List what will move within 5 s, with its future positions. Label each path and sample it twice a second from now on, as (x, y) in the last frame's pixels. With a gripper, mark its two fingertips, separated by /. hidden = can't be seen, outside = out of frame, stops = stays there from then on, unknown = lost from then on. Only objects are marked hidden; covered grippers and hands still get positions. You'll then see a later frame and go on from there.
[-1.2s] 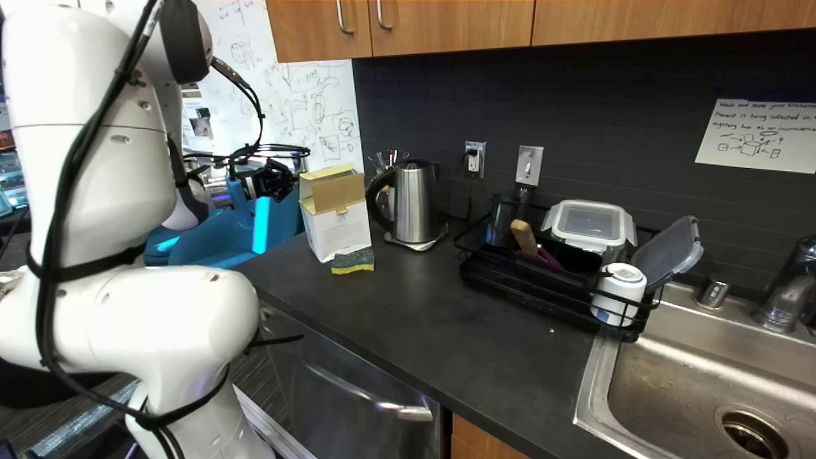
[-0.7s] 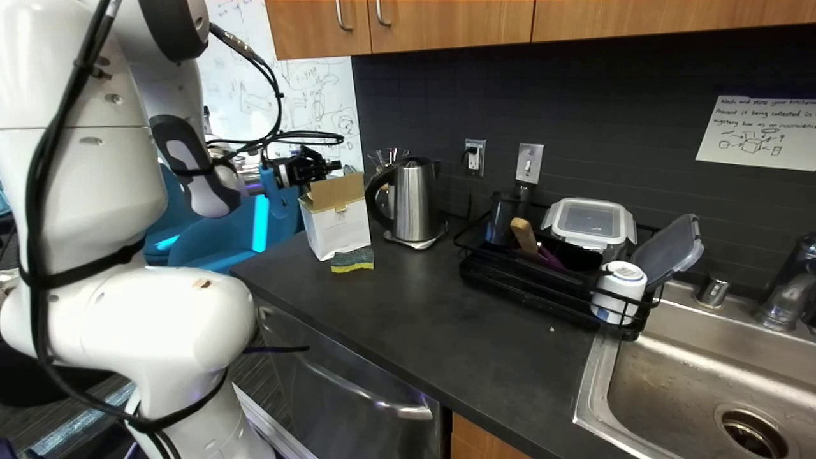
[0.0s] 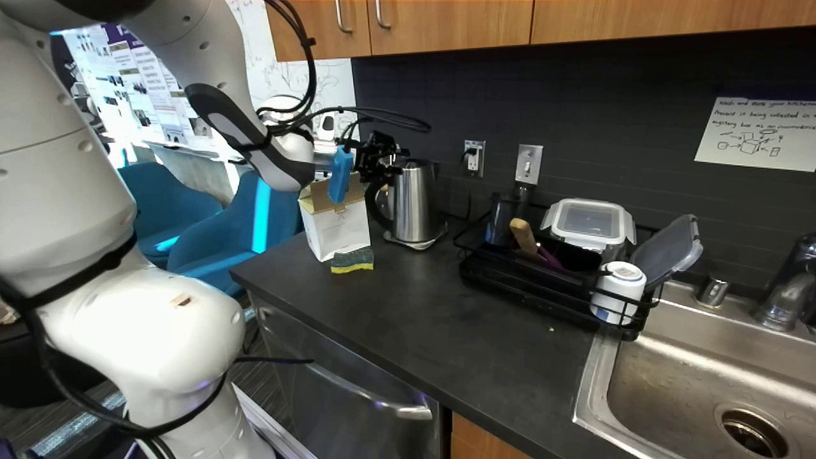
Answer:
gripper: (407, 154)/(401, 171) (382, 172)/(366, 194) (377, 160)/(362, 182) (372, 160)/(357, 182) (361, 157)/(344, 176) (351, 155)/(331, 172) (344, 158)/(324, 174) (344, 153)/(325, 167) (345, 170)/(337, 175) (339, 181)/(339, 181) (339, 190)/(339, 190)

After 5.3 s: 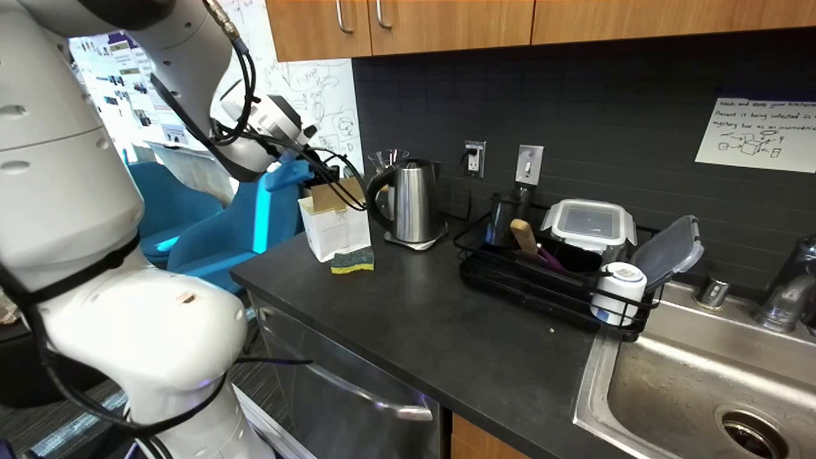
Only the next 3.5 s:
gripper: (340, 197)/(340, 197) (341, 200)/(340, 200) (338, 199)/(337, 199) (329, 197)/(328, 197) (330, 193)/(330, 193) (327, 178)/(326, 178) (320, 166)/(320, 166) (307, 158)/(307, 158)

